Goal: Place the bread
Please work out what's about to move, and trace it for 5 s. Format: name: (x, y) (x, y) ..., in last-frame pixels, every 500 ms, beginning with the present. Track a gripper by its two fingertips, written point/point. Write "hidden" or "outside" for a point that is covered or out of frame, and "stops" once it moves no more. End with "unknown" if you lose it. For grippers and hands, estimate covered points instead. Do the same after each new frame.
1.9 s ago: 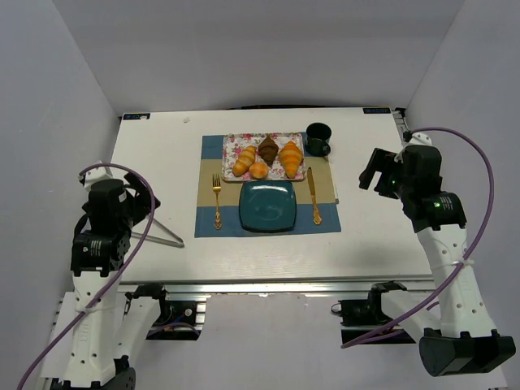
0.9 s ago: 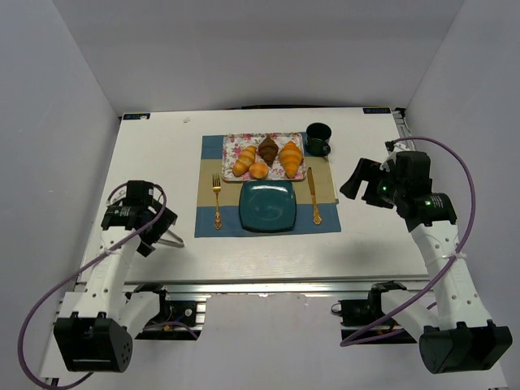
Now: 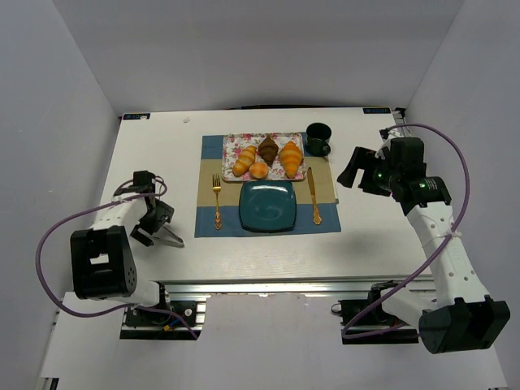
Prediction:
metal tongs: (153, 230) (153, 230) (151, 228) (145, 213) (131, 175) (167, 149) (213, 144) (228, 155) (230, 163) (232, 170) (232, 159)
robot's left gripper: (151, 243)/(166, 223) (151, 243)/(164, 224) (152, 240)/(160, 227) (146, 222)/(154, 211) (137, 190)/(148, 179) (167, 164)/(179, 158) (213, 151)/(226, 151) (219, 161)/(232, 163) (223, 169)/(236, 172) (226, 175)/(238, 177) (225, 164)/(234, 166)
robot's right gripper: (339, 178)/(364, 184) (340, 178)/(365, 183) (340, 178)/(366, 183) (340, 177)/(366, 183) (342, 167)/(368, 174) (354, 162)/(381, 171) (356, 168)/(383, 177) stops

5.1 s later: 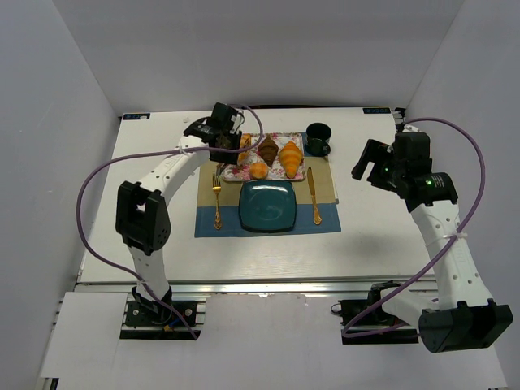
metal tongs: (232, 157) (243, 178) (243, 210) (242, 211) (245, 185) (250, 172) (250, 176) (250, 179) (251, 176) (256, 179) (262, 204)
striped oblong bread roll: (243, 149) (260, 166) (258, 201) stops
round bun: (258, 170) (258, 170) (258, 170) (258, 170) (258, 170) (258, 170) hidden hidden hidden (269, 170) (279, 199)
robot's left gripper: (225, 161)/(234, 163) (232, 182)/(242, 183) (236, 215)/(245, 216) (233, 216)/(246, 218) (236, 196)/(251, 198) (240, 180)/(255, 182) (240, 182)/(255, 184) (241, 185)/(256, 187) (243, 181)/(253, 183) (251, 188)/(260, 190) (254, 210)/(265, 213)
robot's right gripper: (354, 170)/(381, 179) (351, 176)/(378, 185) (352, 181)/(379, 190) (352, 183)/(379, 192) (352, 184)/(379, 192) (349, 184)/(376, 193) (349, 184)/(375, 193) (348, 184)/(374, 193) (348, 184)/(374, 193) (348, 185)/(374, 194) (349, 190)/(375, 199)

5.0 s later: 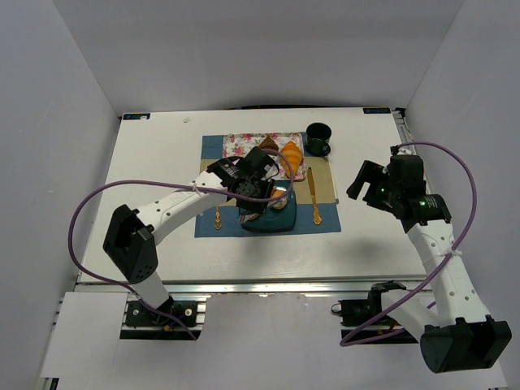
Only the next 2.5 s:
metal tongs: (262, 206) (262, 186) (189, 174) (138, 197) (143, 224) (150, 232)
robot's left gripper: (254, 210)/(265, 213) (255, 203)/(270, 208) (220, 175)/(234, 171) (139, 221)/(147, 210) (146, 243)/(153, 231) (148, 248)/(160, 227)
robot's right gripper: (349, 190)/(375, 199) (349, 191)/(375, 201) (346, 191)/(372, 200) (340, 188)/(364, 197) stops

